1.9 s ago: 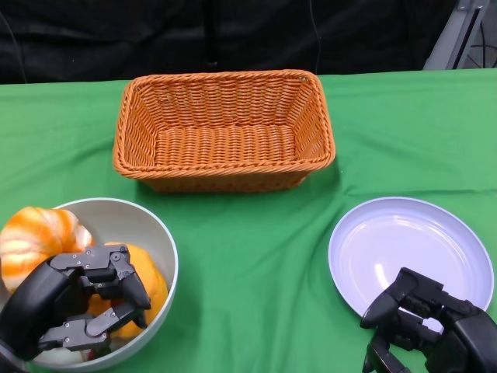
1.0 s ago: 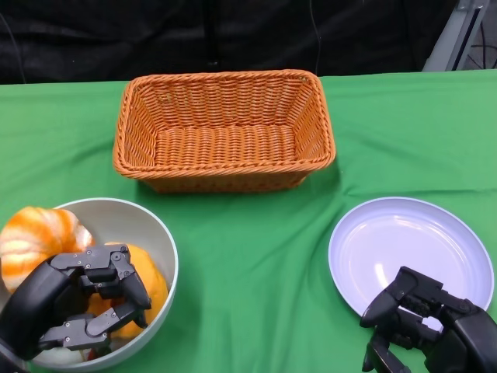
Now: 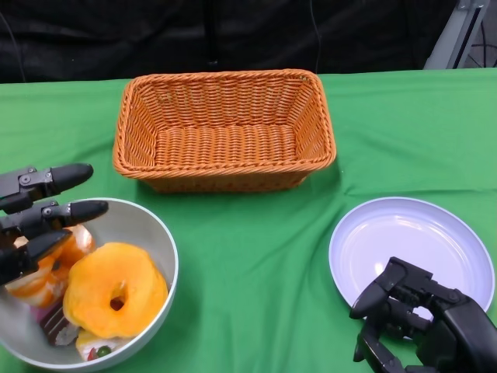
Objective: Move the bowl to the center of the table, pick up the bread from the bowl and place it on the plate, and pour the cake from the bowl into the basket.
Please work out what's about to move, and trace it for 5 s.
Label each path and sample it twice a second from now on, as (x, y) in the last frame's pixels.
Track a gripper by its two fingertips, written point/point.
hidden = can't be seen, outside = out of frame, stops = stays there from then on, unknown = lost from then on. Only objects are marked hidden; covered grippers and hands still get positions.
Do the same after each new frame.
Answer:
gray bowl: (85, 284) (85, 284) (85, 284) (85, 284) (85, 284) (85, 284) (92, 285) (110, 289) (136, 293) (162, 296) (173, 298)
orange ring-shaped bread: (115, 291) (115, 291) (115, 291) (115, 291) (115, 291) (115, 291) (124, 292) (145, 294) (171, 298) (196, 301) (207, 303)
striped croissant: (44, 256) (44, 256) (44, 256) (44, 256) (44, 256) (44, 256) (51, 256) (67, 263) (87, 273) (109, 277) (120, 279)
chocolate cake slice: (61, 323) (61, 323) (61, 323) (61, 323) (61, 323) (61, 323) (68, 324) (89, 330) (116, 337) (138, 340) (148, 342)
yellow cake slice: (103, 342) (103, 342) (103, 342) (103, 342) (103, 342) (103, 342) (111, 343) (135, 348) (165, 352) (189, 355) (200, 357)
purple cake slice: (46, 305) (46, 305) (46, 305) (46, 305) (46, 305) (46, 305) (51, 305) (69, 312) (92, 322) (111, 327) (122, 329)
left gripper: (70, 232)/(92, 169) (20, 199)/(20, 171) outside outside outside (16, 200)/(8, 225) (24, 196)/(26, 220) (38, 200)/(48, 226) (47, 207)/(70, 238) (52, 207)/(93, 244) (61, 209)/(104, 246)
right gripper: (356, 360)/(351, 315) (355, 367)/(350, 322) stops

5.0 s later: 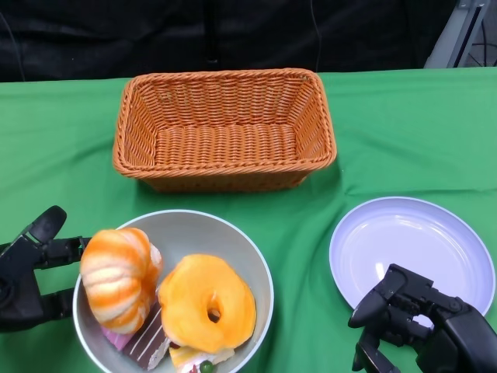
gray bowl: (173, 298) (178, 296) (191, 295) (206, 294) (218, 292) (219, 291) stops
orange ring-shaped bread: (207, 303) (212, 302) (223, 304) (237, 307) (246, 310) (245, 310) (242, 309) stops
striped croissant: (120, 279) (127, 274) (142, 270) (161, 265) (177, 258) (183, 253) (187, 248) stops
chocolate cake slice: (148, 342) (152, 338) (162, 335) (174, 331) (184, 326) (186, 321) (186, 316) stops
yellow cake slice: (200, 357) (203, 357) (212, 357) (222, 358) (227, 358) (225, 355) (221, 352) stops
purple cake slice: (122, 329) (126, 324) (138, 319) (153, 312) (165, 303) (171, 297) (176, 291) (179, 288) stops
left gripper: (61, 209)/(104, 246) (68, 204)/(112, 240) (78, 200)/(127, 236) (95, 193)/(141, 229) (110, 184)/(151, 218) (101, 172)/(131, 191) (86, 159)/(103, 161) (79, 162)/(88, 153) (82, 190)/(92, 180) (84, 218)/(95, 207) (87, 229)/(97, 219)
right gripper: (354, 369)/(349, 325) (355, 369)/(349, 325) (354, 370)/(348, 325) (353, 370)/(347, 325) (352, 370)/(346, 325) (352, 370)/(346, 325) (352, 371)/(346, 326) (353, 371)/(347, 326) (355, 370)/(350, 326) (358, 369)/(354, 325) (347, 350)/(332, 300)

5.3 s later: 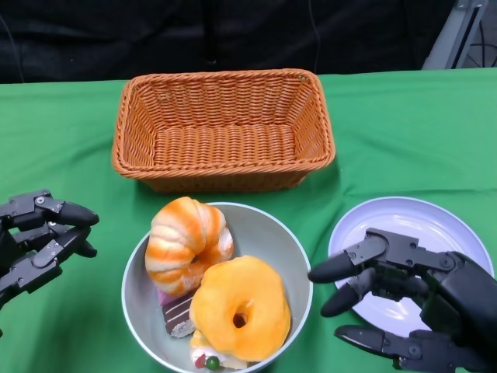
gray bowl: (217, 288) (217, 288) (217, 288) (217, 288) (220, 289) (225, 290) (230, 291) (232, 286) (232, 278) (232, 271) (232, 270)
orange ring-shaped bread: (241, 309) (241, 309) (241, 309) (241, 309) (244, 307) (251, 305) (257, 302) (258, 288) (258, 271) (259, 254) (277, 238)
striped croissant: (189, 245) (189, 245) (189, 245) (189, 245) (187, 249) (185, 256) (183, 263) (185, 257) (188, 248) (191, 239) (192, 237)
chocolate cake slice: (186, 313) (186, 313) (186, 313) (186, 313) (190, 316) (197, 321) (204, 325) (207, 319) (209, 310) (212, 301) (212, 299)
yellow cake slice: (219, 350) (219, 350) (219, 350) (219, 350) (225, 350) (236, 348) (246, 347) (250, 339) (252, 328) (254, 318) (255, 316)
purple cake slice: (179, 288) (179, 288) (179, 288) (179, 288) (179, 292) (180, 300) (181, 308) (183, 303) (185, 295) (186, 288) (186, 286)
right gripper: (335, 332)/(308, 276) (311, 321)/(279, 252) (290, 312)/(259, 235) (275, 311)/(250, 236) (263, 313)/(239, 241) (253, 317)/(227, 246) (242, 322)/(215, 252) (241, 303)/(216, 240) (243, 278)/(220, 225) (245, 253)/(224, 209) (269, 231)/(253, 188)

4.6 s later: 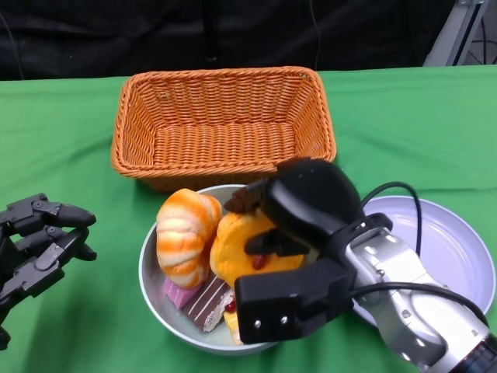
orange ring-shaped bread: (259, 250) (282, 235) (304, 219) (378, 231) (401, 269) (396, 275) (389, 275) (388, 275) hidden hidden (388, 275)
right gripper: (245, 248)/(225, 206) (275, 227)/(259, 183) (304, 207)/(294, 160) (379, 216)/(374, 176) (400, 253)/(396, 219) (406, 259)/(404, 218) (401, 264)/(411, 190) (353, 246)/(355, 153) (299, 251)/(281, 161) (251, 252)/(220, 171) (223, 242)/(186, 166)

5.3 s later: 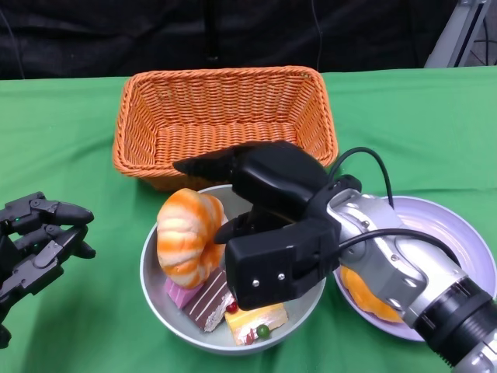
gray bowl: (232, 270) (232, 270) (232, 270) (232, 270) (232, 270) (232, 270) (232, 272) (229, 284) (226, 284) (228, 271) (231, 266)
striped croissant: (192, 237) (192, 237) (192, 237) (192, 237) (191, 238) (190, 240) (192, 242) (197, 242) (203, 235) (216, 223) (221, 221)
chocolate cake slice: (212, 299) (212, 299) (212, 299) (212, 299) (212, 299) (212, 299) (211, 300) (208, 303) (205, 297) (208, 283) (211, 281)
yellow cake slice: (255, 316) (255, 316) (255, 316) (255, 316) (255, 316) (255, 316) (254, 319) (248, 331) (240, 329) (236, 320) (236, 317)
purple cake slice: (186, 286) (186, 286) (186, 286) (186, 286) (186, 286) (186, 286) (187, 286) (188, 283) (189, 273) (199, 256) (203, 253)
right gripper: (214, 239)/(173, 165) (208, 239)/(166, 166) (203, 249)/(158, 180) (206, 248)/(161, 182) (206, 250)/(162, 185) (207, 252)/(164, 190) (204, 241)/(168, 194) (207, 238)/(174, 195) (213, 232)/(179, 184) (226, 222)/(193, 171) (231, 221)/(200, 171)

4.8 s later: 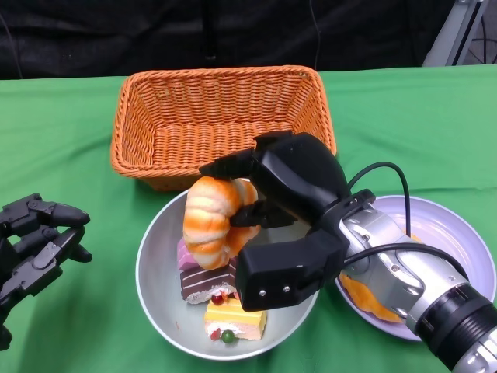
striped croissant: (221, 221) (221, 221) (222, 221) (231, 211) (243, 197) (291, 185) (408, 205) (467, 263) (461, 276) (439, 279) (434, 280)
left gripper: (84, 228)/(90, 219) (84, 228)/(90, 219) (85, 228)/(90, 219) (85, 229)/(90, 219) (85, 229)/(91, 220) (84, 229)/(91, 219) (83, 224)/(90, 215) (81, 222)/(86, 211) (78, 221)/(84, 211) stops
right gripper: (231, 221)/(200, 170) (232, 220)/(200, 172) (233, 220)/(201, 173) (245, 210)/(213, 160) (260, 197)/(228, 142) (310, 188)/(280, 128) (426, 212)/(402, 151) (485, 266)/(457, 213) (476, 277)/(448, 230) (453, 281)/(428, 226) (440, 278)/(431, 196)

